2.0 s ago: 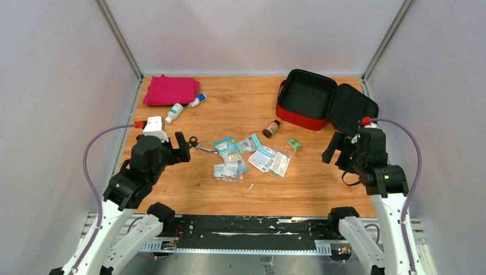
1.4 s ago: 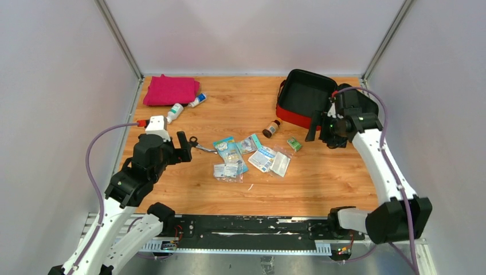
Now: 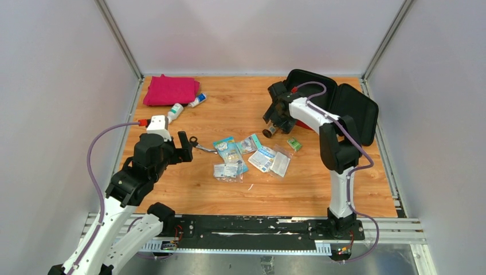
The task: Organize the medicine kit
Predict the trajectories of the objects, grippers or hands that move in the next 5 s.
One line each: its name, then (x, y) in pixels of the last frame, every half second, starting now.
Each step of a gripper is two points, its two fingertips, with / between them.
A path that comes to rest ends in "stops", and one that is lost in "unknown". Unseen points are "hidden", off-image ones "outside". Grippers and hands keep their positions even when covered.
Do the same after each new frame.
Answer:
brown medicine bottle: (271, 128) (271, 129) (273, 122) (293, 102) (293, 107) (292, 111) (290, 113) (288, 114) stops
robot's left gripper: (167, 146)/(192, 144) (167, 146)/(192, 144) (168, 146)/(192, 145) (168, 146)/(192, 145) (169, 146)/(193, 145) (169, 146)/(193, 145) (169, 146)/(193, 145) (169, 146)/(193, 145) (169, 146)/(193, 145) (169, 146)/(193, 145) (189, 145)/(210, 146)
robot's right gripper: (269, 123)/(282, 132) (268, 129)/(276, 133) (261, 121)/(270, 123) (292, 98)/(300, 101) (289, 101)/(297, 104) (286, 116)/(294, 119) (286, 116)/(294, 119) (281, 115)/(292, 119) (288, 105)/(301, 108) (301, 120)/(323, 125) (315, 143)/(336, 151)

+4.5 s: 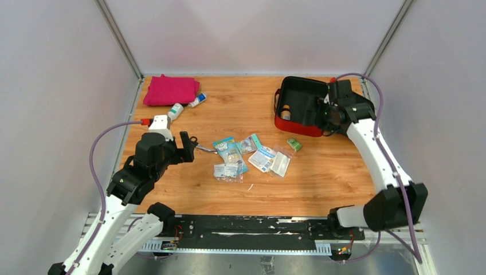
white packet with blue print: (263, 159) (263, 159) (263, 159) (263, 159) (264, 158) (265, 158) (264, 154) (260, 149) (256, 148) (260, 144) (271, 134)
robot's left gripper: (169, 146)/(193, 145) (194, 146)/(216, 147) (244, 149)/(261, 154) (248, 151)/(265, 155) (248, 154)/(261, 158) (249, 156)/(259, 159) (256, 157)/(256, 157) (249, 147)/(249, 147) (246, 151)/(246, 151) stops
robot's right gripper: (303, 123)/(325, 129) (313, 146)/(334, 154) (302, 167)/(319, 174) (299, 170)/(314, 177) (299, 171)/(312, 178) (299, 172)/(312, 178) (299, 173)/(312, 179) (294, 161)/(306, 169) (268, 147)/(277, 152) (261, 141)/(267, 145) (261, 140)/(261, 141)

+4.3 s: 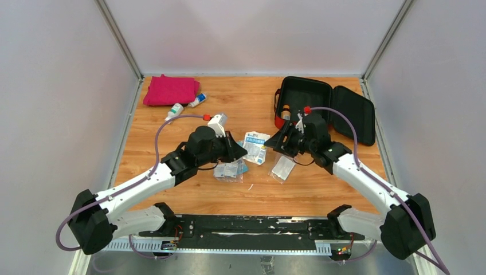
white packet with blue print: (256, 147) (267, 138) (277, 129) (297, 114) (299, 101) (298, 94) (294, 94) stops
robot's left gripper: (246, 151)/(246, 151) (246, 151)/(246, 151) (241, 148)/(248, 148) (215, 144)/(234, 145) (203, 158)/(222, 160) (200, 157)/(220, 159) (200, 158)/(220, 160) (199, 160)/(220, 161) (203, 167)/(221, 168) (208, 174)/(222, 175) (209, 172)/(219, 172)
robot's right gripper: (265, 143)/(273, 148) (259, 139)/(263, 141) (266, 139)/(266, 139) (306, 108)/(306, 108) (307, 93)/(307, 93) (306, 88)/(306, 88) (299, 88)/(302, 90) (310, 78)/(318, 82) (275, 116)/(284, 118) (244, 161)/(256, 164) (235, 170)/(247, 173)

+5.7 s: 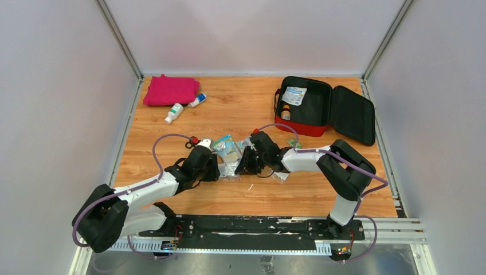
clear bag of wipe sachets: (228, 171) (235, 163) (280, 131) (308, 110) (306, 114) stops
robot's left gripper: (212, 172)/(219, 173) (205, 161)/(221, 161) (194, 157)/(213, 157) (194, 159)/(212, 159) (193, 161)/(212, 160) (201, 162)/(221, 160) (214, 162)/(230, 158) (222, 160)/(234, 156) (229, 156)/(232, 155) (221, 156)/(221, 156) (228, 160)/(228, 160)
robot's right gripper: (235, 172)/(237, 173) (238, 164)/(238, 164) (281, 125)/(281, 125) (312, 109)/(312, 109) (307, 111)/(311, 113) (309, 105)/(323, 109) (294, 143)/(304, 147) (297, 147)/(306, 150) (297, 150)/(307, 154) (288, 150)/(298, 154) (245, 154)/(257, 154)

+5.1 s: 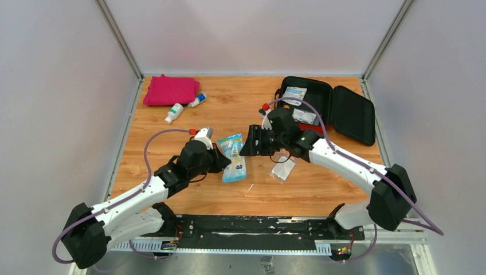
long light blue packet: (232, 158) (232, 158) (262, 138) (295, 115) (317, 97) (313, 97) (313, 97) (313, 97) (311, 101) (308, 105) (308, 105)
robot's left gripper: (230, 161)/(230, 160) (230, 161)/(231, 161) (220, 161)/(232, 161) (210, 163)/(225, 162) (205, 166)/(221, 165) (205, 167)/(221, 167) (205, 167)/(221, 167) (204, 169)/(220, 169) (205, 171)/(220, 171) (205, 170)/(221, 171) (219, 141)/(236, 144)
robot's right gripper: (240, 153)/(251, 153) (236, 159)/(242, 159) (244, 154)/(244, 154) (308, 111)/(308, 111) (321, 98)/(321, 98) (318, 93)/(327, 96) (330, 83)/(336, 85) (321, 93)/(323, 94) (312, 93)/(314, 94) (309, 96)/(312, 97) (282, 111)/(287, 112)

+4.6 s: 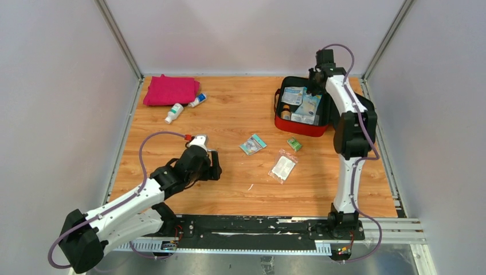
small teal-edged packet: (253, 144) (253, 144) (253, 144) (254, 145) (253, 150) (248, 151) (243, 150) (241, 151) (243, 149) (266, 129) (296, 111)
robot's left gripper: (204, 168)/(221, 169) (223, 138)/(239, 141) (240, 135)/(253, 139) (243, 143)/(253, 148) (244, 149)/(249, 151) (239, 151)/(241, 152) (234, 152)/(236, 152) (233, 152)/(234, 152) (231, 154)/(233, 153) (215, 146)/(233, 144) (200, 156)/(221, 154)
robot's right gripper: (308, 93)/(311, 94) (279, 119)/(284, 120) (285, 149)/(291, 150) (288, 156)/(295, 157) (289, 157)/(295, 158) (284, 157)/(290, 159) (256, 151)/(267, 155) (242, 149)/(251, 152) (242, 152)/(243, 152) (268, 132)/(268, 132) (318, 96)/(318, 96)

